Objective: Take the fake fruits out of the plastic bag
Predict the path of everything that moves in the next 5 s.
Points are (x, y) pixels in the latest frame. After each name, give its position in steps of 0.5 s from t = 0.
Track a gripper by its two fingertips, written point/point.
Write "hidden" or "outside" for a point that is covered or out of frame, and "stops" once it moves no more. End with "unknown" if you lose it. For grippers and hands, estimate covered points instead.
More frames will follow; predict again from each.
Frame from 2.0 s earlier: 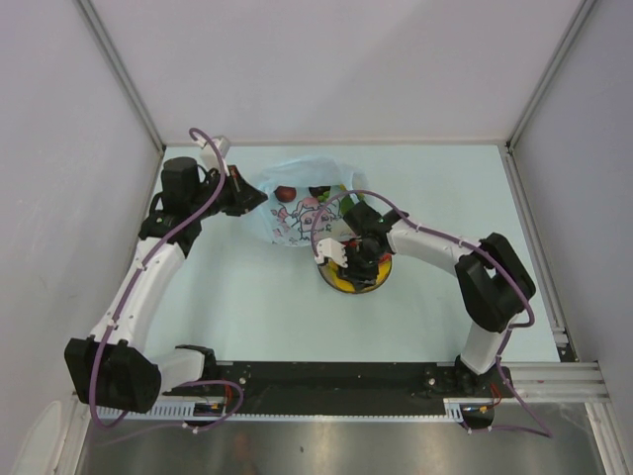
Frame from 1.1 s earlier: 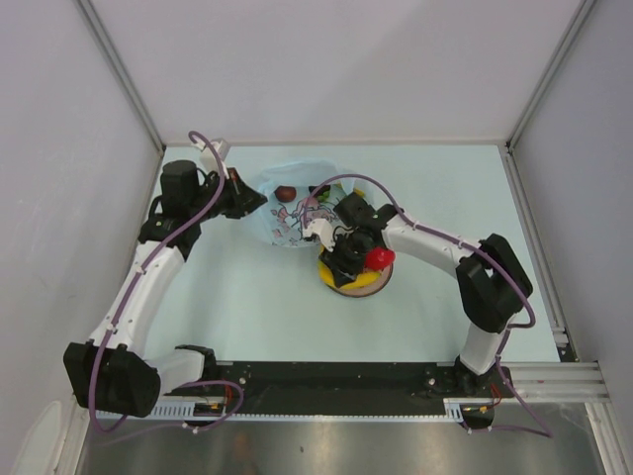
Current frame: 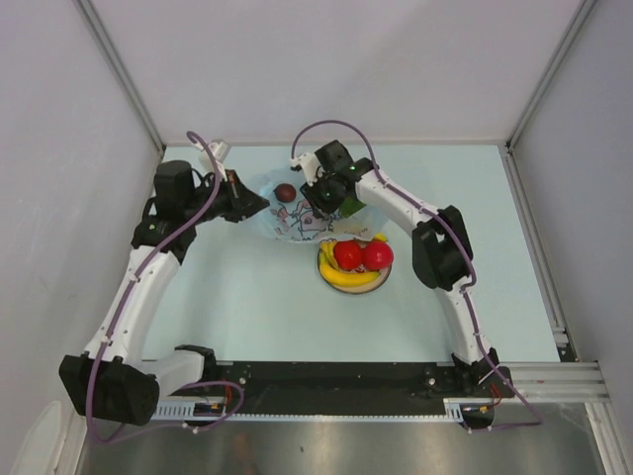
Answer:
green-yellow mango: (351, 204) (353, 203) (344, 206) (341, 224) (377, 272) (371, 268) (366, 266) (368, 267) (366, 271) (374, 274) (388, 286)
robot's right gripper: (317, 215)/(323, 209) (343, 212)/(364, 192) (345, 210)/(356, 198) (333, 224)/(342, 204) (373, 286)/(379, 267) (368, 276)/(374, 256) (358, 275)/(364, 255) (355, 281)/(365, 252) (349, 283)/(353, 258) (343, 289)/(345, 272) (342, 279)/(342, 278)

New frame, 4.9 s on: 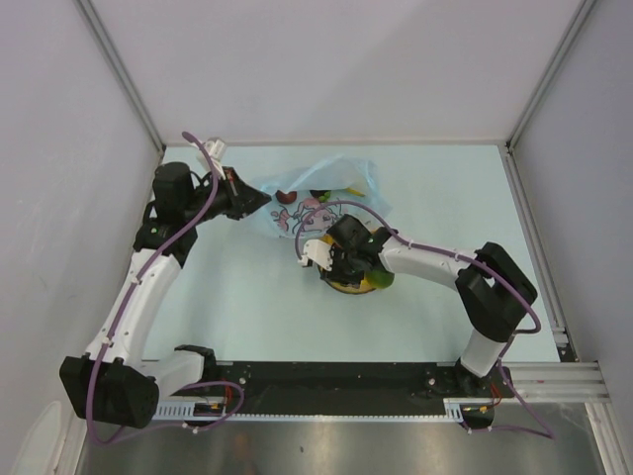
green-yellow mango: (380, 276) (408, 309) (439, 340) (448, 344) (452, 345) (454, 346) (456, 347) (464, 344) (468, 341) stops
robot's right gripper: (342, 285)/(344, 274) (336, 281)/(336, 279) (337, 284)/(338, 281) (324, 281)/(332, 266) (383, 277)/(396, 256) (445, 337)/(455, 311) (449, 347)/(453, 332) (453, 336)/(454, 336) (401, 300)/(409, 273) (457, 340)/(474, 316) (468, 343)/(482, 326)

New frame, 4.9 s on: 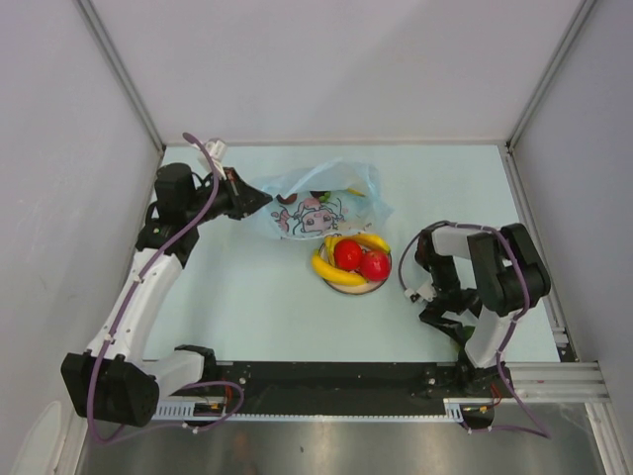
light blue printed plastic bag: (316, 199) (316, 199) (316, 201) (316, 201) (315, 201) (313, 200) (311, 198) (309, 200) (309, 203) (295, 211) (282, 219)
green-yellow mango: (469, 339) (462, 326) (471, 316) (468, 313) (452, 298) (409, 265) (358, 237) (357, 242) stops
dark purple mangosteen: (319, 193) (319, 193) (319, 193) (319, 193) (319, 193) (319, 193) (319, 193) (319, 193) hidden hidden (293, 206)
robot's left gripper: (271, 196)/(271, 196) (270, 196)/(270, 196) (271, 196)/(271, 196) (270, 196)/(270, 196) (271, 196)/(271, 196) (270, 195)/(270, 195) (268, 192)/(268, 192) (266, 193)/(266, 193) (261, 215)/(261, 215) (250, 250)/(250, 250) (248, 263)/(248, 263)
robot's right gripper: (466, 347)/(485, 325) (460, 308)/(460, 308) (446, 306)/(467, 284) (462, 330)/(482, 308) (463, 320)/(473, 306) (393, 285)/(398, 260) (356, 246)/(364, 224) (354, 257)/(365, 228) (316, 207)/(322, 196) (286, 233)/(297, 220) (259, 230)/(279, 211)

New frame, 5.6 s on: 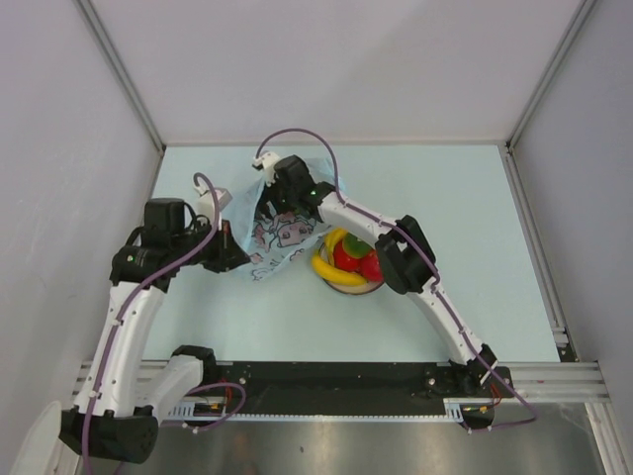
dark purple mangosteen: hidden hidden hidden hidden (295, 208) (332, 248) (352, 272) (349, 273) (356, 280) (366, 285) (365, 285)
robot's left gripper: (249, 258)/(249, 258) (245, 256)/(245, 256) (245, 256)/(245, 256) (246, 251)/(246, 251) (251, 241)/(251, 241) (251, 222)/(251, 222) stops
robot's right gripper: (259, 214)/(281, 196) (271, 207)/(293, 187) (277, 200)/(298, 179) (292, 204)/(305, 189) (294, 214)/(307, 198) (322, 256)/(327, 233) (351, 272)/(354, 250) (348, 278)/(349, 256) (347, 285)/(349, 252) (343, 290)/(345, 256) (325, 245)/(340, 216)

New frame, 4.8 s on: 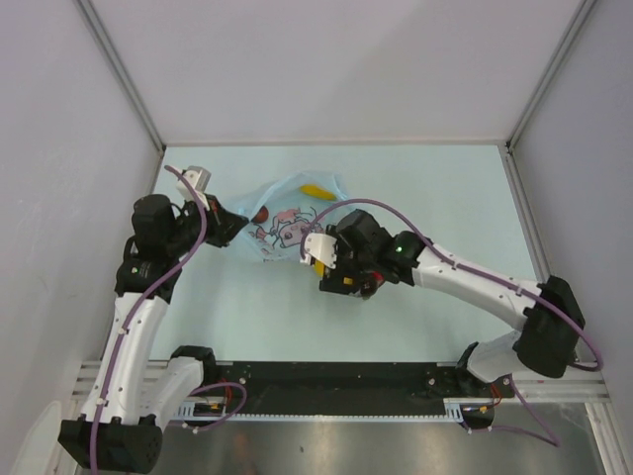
light blue printed plastic bag: (288, 218) (283, 217) (274, 228) (264, 239) (259, 244) (261, 243) (264, 232) (262, 230) (264, 231) (267, 246) (261, 268)
yellow oblong fruit: (318, 191) hidden hidden (281, 222) hidden hidden hidden hidden (282, 213) (276, 242) (265, 276)
small dark red fruit: (259, 214) (257, 214) (246, 233) (233, 255) (233, 256) (234, 247) (236, 242) (237, 241) (240, 243) hidden (231, 286)
robot's left gripper: (247, 218)/(247, 218) (243, 225)/(243, 225) (203, 218)/(203, 218) (215, 239)/(215, 239) (219, 237)/(219, 237) (221, 235)/(221, 235) (218, 238)/(218, 238) (215, 239)/(215, 239) (226, 225)/(226, 225) (221, 219)/(221, 219) (206, 240)/(206, 240)
robot's right gripper: (338, 285)/(342, 248) (297, 202)/(312, 182) (264, 236)/(274, 219) (259, 215)/(271, 195) (262, 235)/(269, 217) (262, 230)/(267, 217) (265, 219)/(275, 193) (276, 208)/(279, 197) (254, 201)/(259, 190) (257, 241)/(264, 235) (250, 267)/(260, 245)

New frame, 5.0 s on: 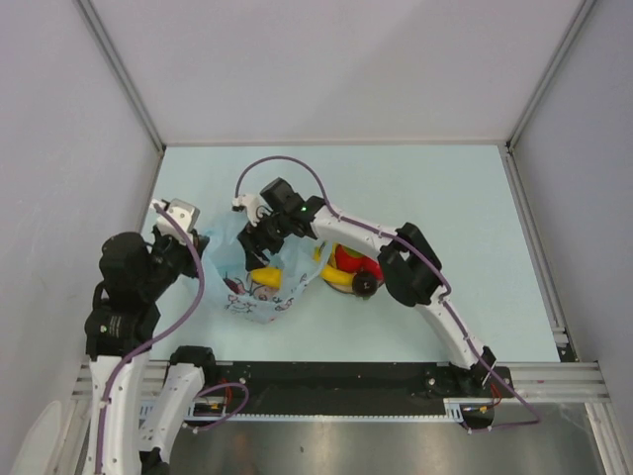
light blue printed plastic bag: (261, 267) (257, 278) (258, 271) (260, 267) (262, 262) (263, 259) (262, 259) (260, 258) stops
dark purple mangosteen: (364, 284) (364, 284) (364, 284) (364, 284) (364, 284) (364, 284) (364, 285) (365, 286) (364, 293) (362, 310) (362, 312)
yellow oblong fruit: (264, 276) (272, 273) (271, 273) (304, 270) (338, 266) (359, 266) (357, 269) (351, 274) (343, 289) (331, 323) (324, 337)
robot's left gripper: (207, 236)/(207, 236) (207, 262)/(207, 262) (208, 261)/(208, 261) (208, 251)/(208, 251) (208, 239)/(208, 239) (212, 233)/(212, 233) (198, 228)/(198, 228) (200, 232)/(200, 232) (198, 233)/(198, 233) (199, 233)/(199, 233) (200, 224)/(200, 224)
robot's right gripper: (248, 268)/(260, 249) (249, 283)/(252, 258) (261, 278)/(261, 252) (257, 266)/(257, 253) (281, 240)/(282, 226) (352, 277)/(348, 261) (355, 273)/(350, 258) (352, 272)/(345, 252) (352, 280)/(339, 247) (346, 278)/(337, 244) (325, 313)/(329, 286)

